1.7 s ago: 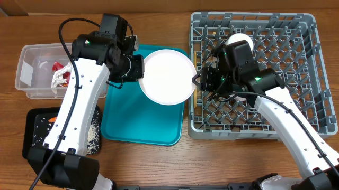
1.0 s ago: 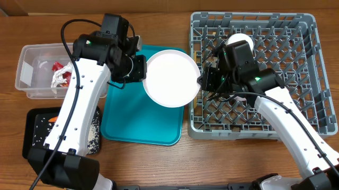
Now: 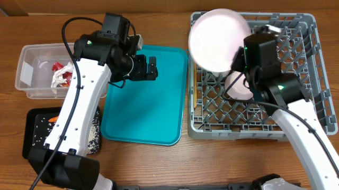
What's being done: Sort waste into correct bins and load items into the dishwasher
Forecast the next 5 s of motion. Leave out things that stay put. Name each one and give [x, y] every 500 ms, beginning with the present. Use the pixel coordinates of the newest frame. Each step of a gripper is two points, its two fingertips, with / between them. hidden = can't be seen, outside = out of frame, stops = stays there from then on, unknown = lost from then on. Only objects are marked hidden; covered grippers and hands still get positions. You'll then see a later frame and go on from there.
white round plate: [220, 40] [221, 45] [213, 54] [220, 55] [217, 59] [209, 62] [203, 63] [197, 64] [201, 63] [209, 61] [214, 62]
robot's right gripper: [249, 52]/[249, 52] [246, 60]/[246, 60] [234, 66]/[234, 66] [238, 65]/[238, 65] [240, 68]/[240, 68] [240, 68]/[240, 68] [238, 61]/[238, 61] [226, 64]/[226, 64] [225, 69]/[225, 69] [244, 69]/[244, 69] [233, 73]/[233, 73]

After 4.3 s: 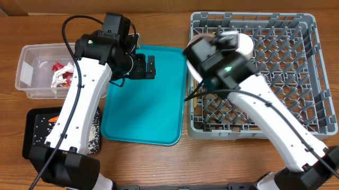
white round plate: [207, 60] [212, 61] [217, 63] [216, 63] [214, 65] [213, 69] [213, 75] [213, 76] [213, 76] [213, 76] [214, 69]
robot's right gripper: [237, 65]/[237, 65] [233, 72]/[233, 72] [241, 74]/[241, 74] [239, 77]/[239, 77] [235, 78]/[235, 78] [226, 82]/[234, 83] [211, 65]/[227, 67] [228, 58]/[246, 64] [225, 67]/[243, 72] [228, 75]/[233, 77] [231, 72]/[232, 72]

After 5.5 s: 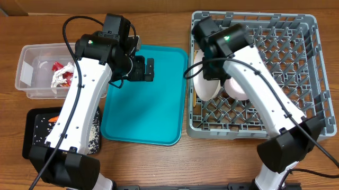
white round plate: [208, 74] [202, 74] [206, 81] stops
robot's left gripper: [126, 76]/[153, 75] [126, 76]/[153, 75] [126, 77]/[153, 76] [126, 78]/[153, 77] [123, 81]/[150, 80] [142, 105]/[155, 106] [157, 134]/[157, 134] [164, 149]/[164, 149] [165, 151]/[165, 151] stops
robot's right gripper: [221, 74]/[222, 74] [208, 75]/[214, 74] [199, 69]/[224, 69] [227, 54]/[258, 60] [234, 51]/[265, 59] stops

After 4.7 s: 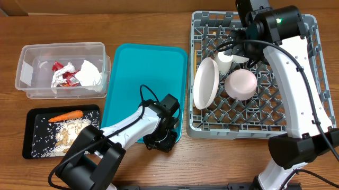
robot's left gripper: [164, 150]/[167, 151] [168, 144]/[171, 144] [171, 141]/[172, 141] [169, 131]/[169, 131] [175, 123]/[176, 123] [176, 119]/[176, 119] [179, 120]/[179, 120] [180, 118]/[180, 118] [181, 116]/[182, 116] [180, 113]/[180, 113] [181, 95]/[187, 94]

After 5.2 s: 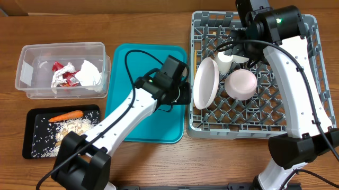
robot's left gripper: [183, 96]/[190, 96] [184, 96]/[192, 96] [190, 99]/[193, 99] [191, 101]/[193, 101] [182, 99]/[193, 98] [151, 67]/[173, 58] [143, 65]/[165, 56] stops
robot's right gripper: [234, 51]/[265, 59] [234, 51]/[265, 59] [234, 51]/[265, 59] [234, 51]/[265, 59] [234, 51]/[265, 59] [234, 51]/[265, 59] [234, 51]/[265, 59] [234, 50]/[265, 58] [283, 57]/[323, 73] outside [323, 125]/outside

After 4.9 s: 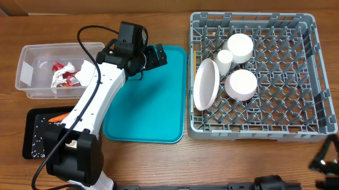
robot's left gripper: [142, 65]/[165, 56] [142, 65]/[165, 56] [142, 65]/[165, 56] [142, 65]/[165, 56] [142, 65]/[165, 56] [142, 65]/[165, 56] [142, 65]/[165, 56] [142, 65]/[165, 56] [142, 65]/[165, 56] [142, 65]/[165, 56] [133, 51]/[160, 43]
robot's right gripper: [331, 133]/outside [289, 99]/[310, 105] [261, 100]/[281, 103] [247, 106]/[272, 106] stops

